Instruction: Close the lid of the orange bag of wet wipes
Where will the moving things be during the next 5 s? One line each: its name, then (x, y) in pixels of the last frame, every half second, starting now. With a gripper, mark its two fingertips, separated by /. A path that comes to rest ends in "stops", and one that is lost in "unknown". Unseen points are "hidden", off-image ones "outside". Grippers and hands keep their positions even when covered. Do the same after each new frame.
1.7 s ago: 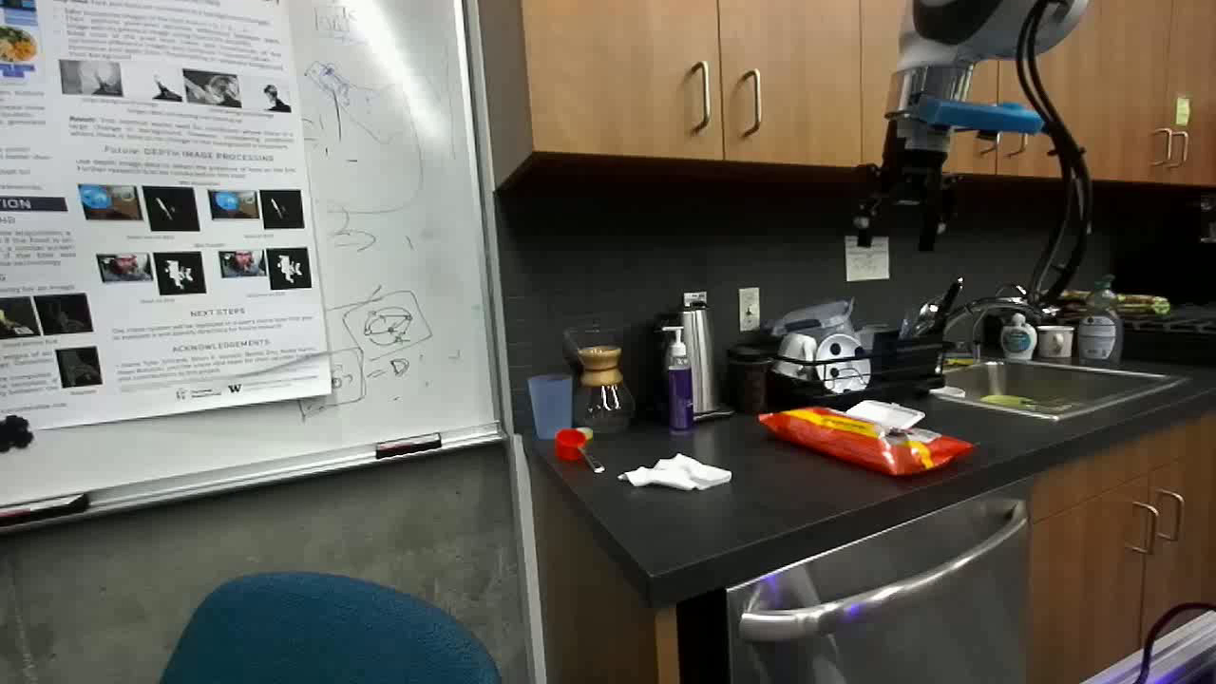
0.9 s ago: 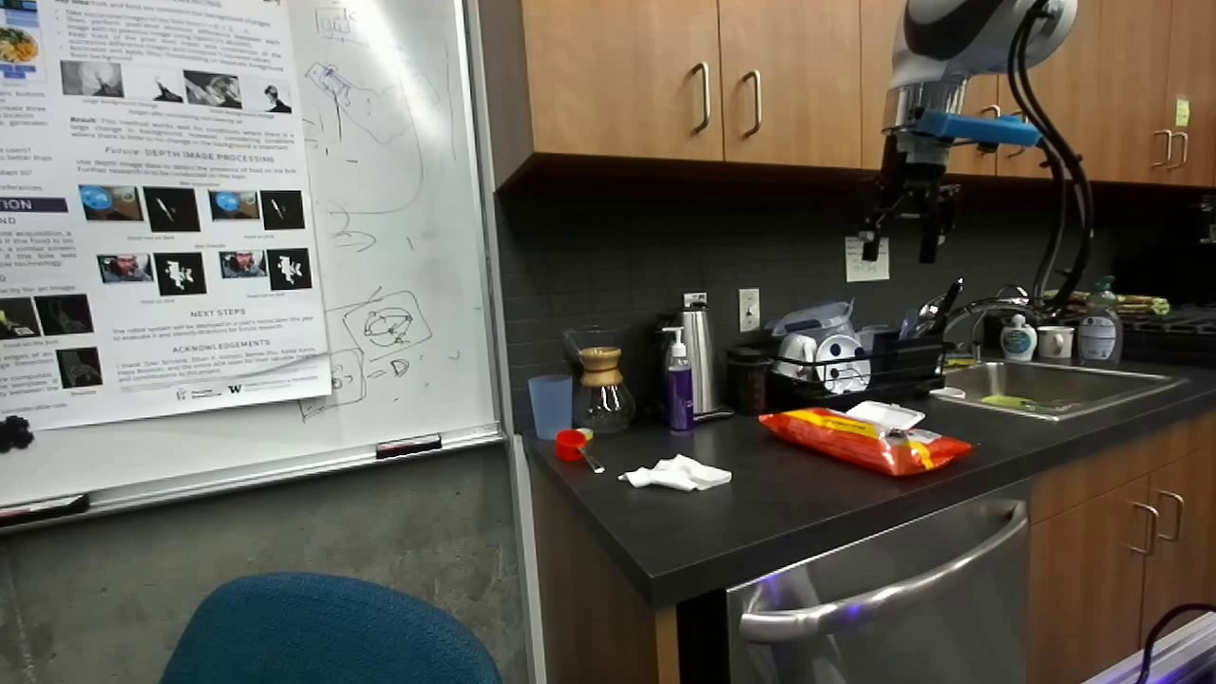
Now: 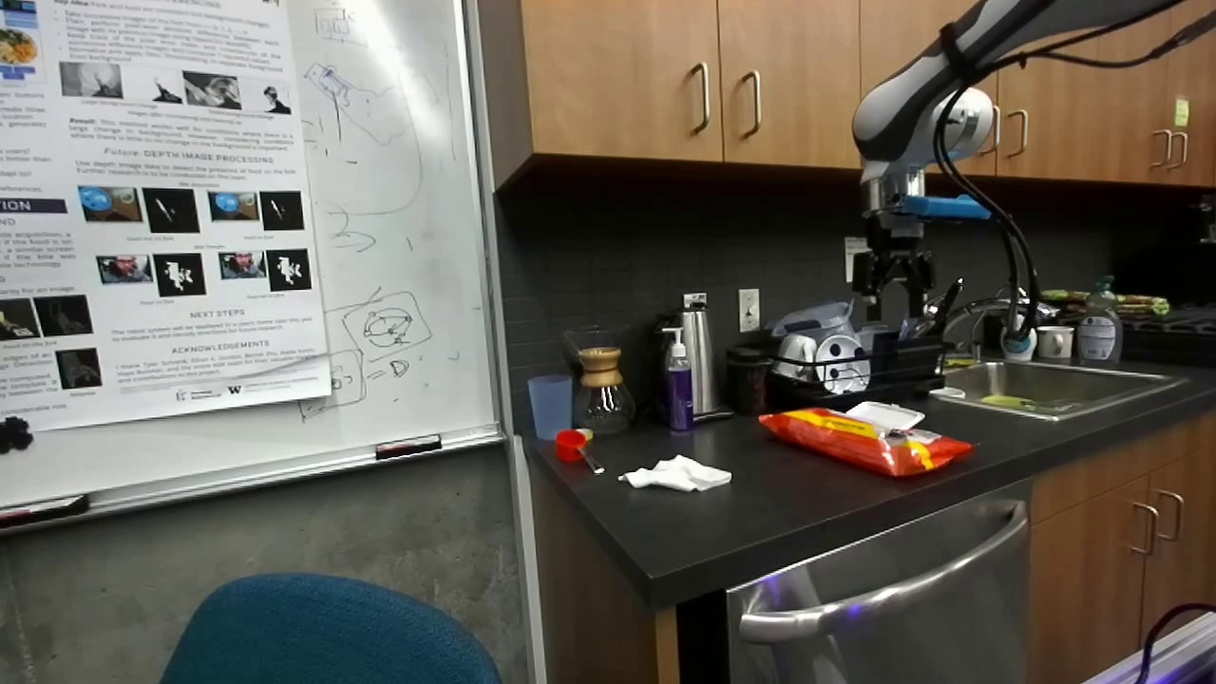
gripper: (915, 319)/(876, 322) (904, 332)/(868, 336) (901, 332)/(865, 336) (910, 354)/(873, 358) (921, 376)/(887, 381) (933, 386)/(898, 392) (951, 392)/(915, 397) (959, 399)/(921, 403) (960, 402)/(922, 403) (961, 408)/(923, 408) (956, 412)/(921, 410)

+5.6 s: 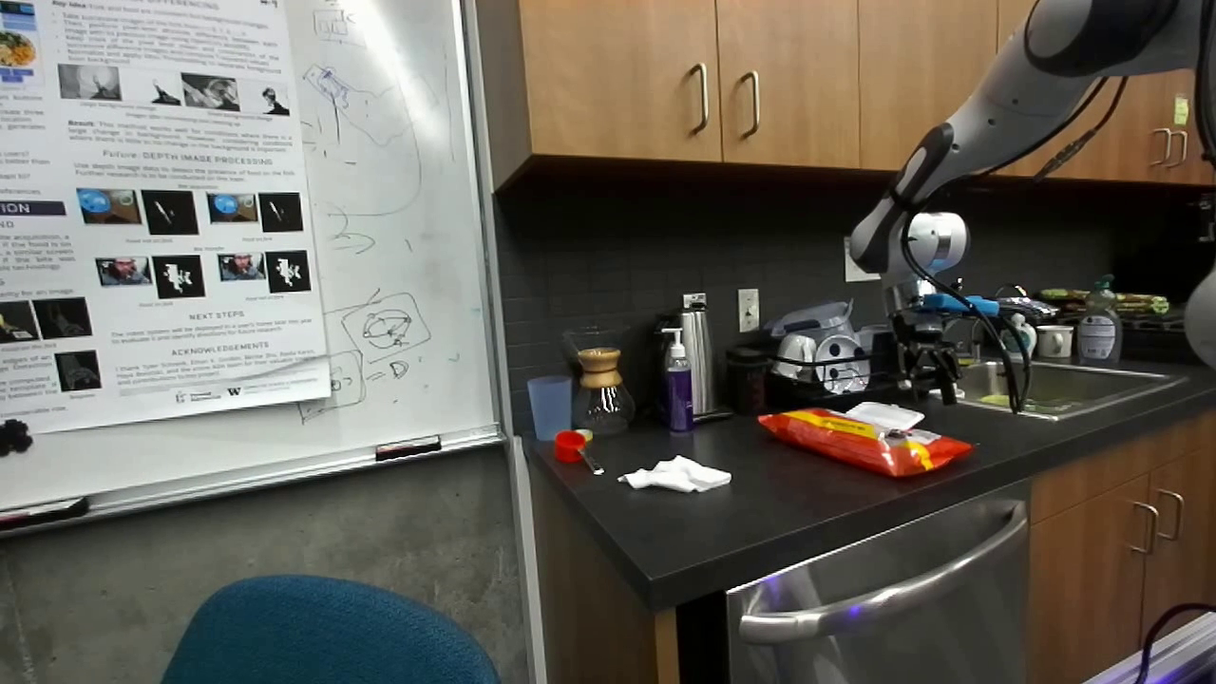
gripper: (949, 405)/(914, 404) (943, 405)/(909, 405) (945, 415)/(911, 415) (953, 423)/(917, 421) (956, 423)/(916, 417) (957, 423)/(917, 414) (951, 419)/(912, 409) (935, 413)/(898, 403) (925, 414)/(890, 404) (926, 423)/(892, 413) (923, 430)/(889, 422)

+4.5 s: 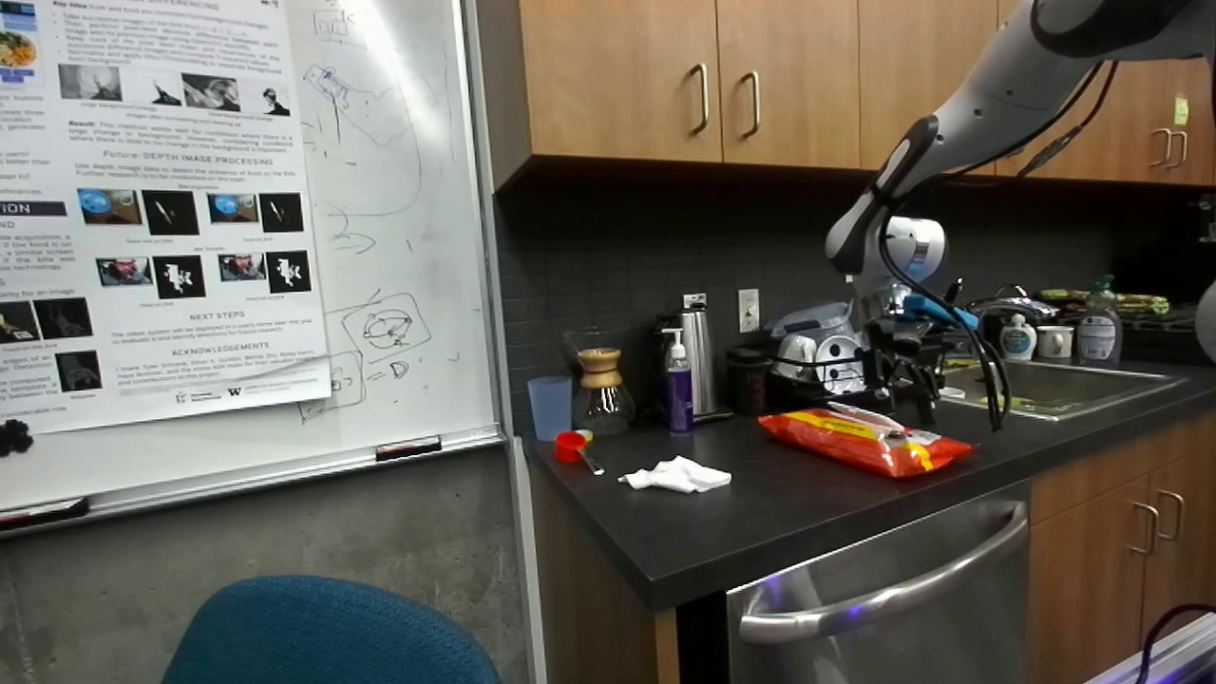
gripper: (927, 424)/(892, 414) (922, 430)/(888, 422) (908, 426)/(878, 422) (895, 429)/(868, 426) (890, 428)/(864, 427) (882, 423)/(857, 424) (879, 407)/(855, 409) (881, 406)/(868, 406) (881, 413)/(880, 413) stops

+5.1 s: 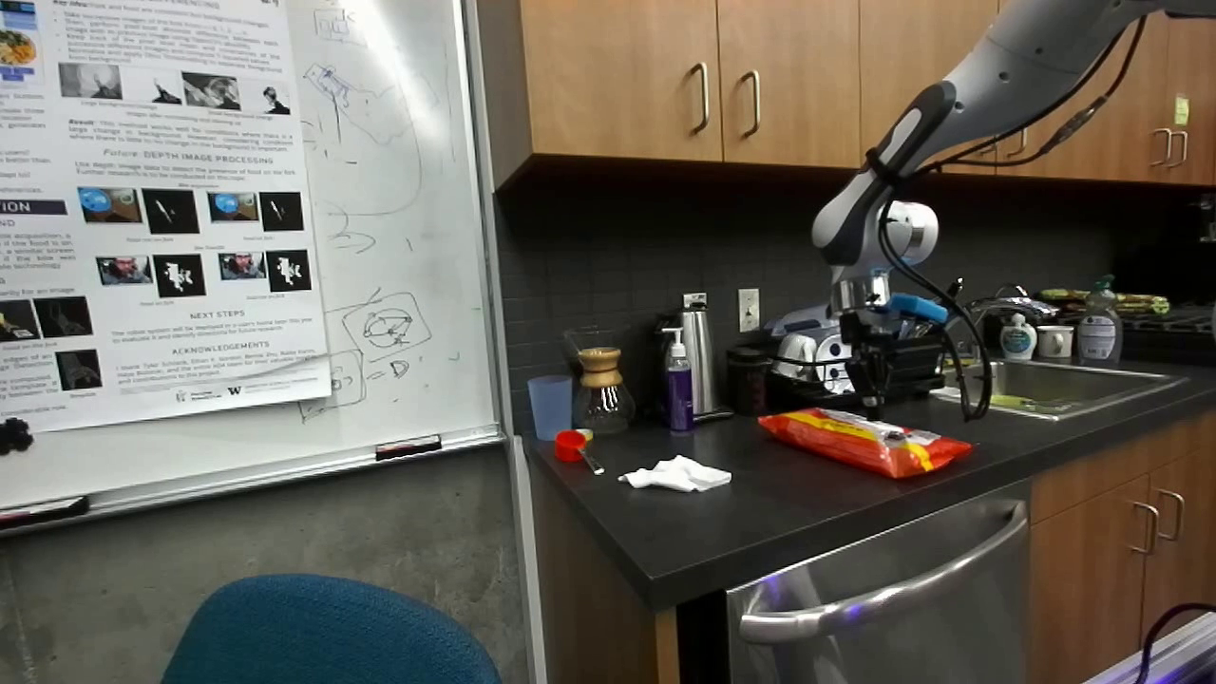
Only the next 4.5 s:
gripper: (876, 421)/(876, 421) (874, 430)/(873, 430) (873, 432)/(873, 432) (872, 431)/(872, 431) (878, 419)/(868, 420) (890, 391)/(868, 392) (900, 374)/(874, 375) (905, 367)/(874, 372) (917, 358)/(885, 368) (945, 347)/(915, 358)

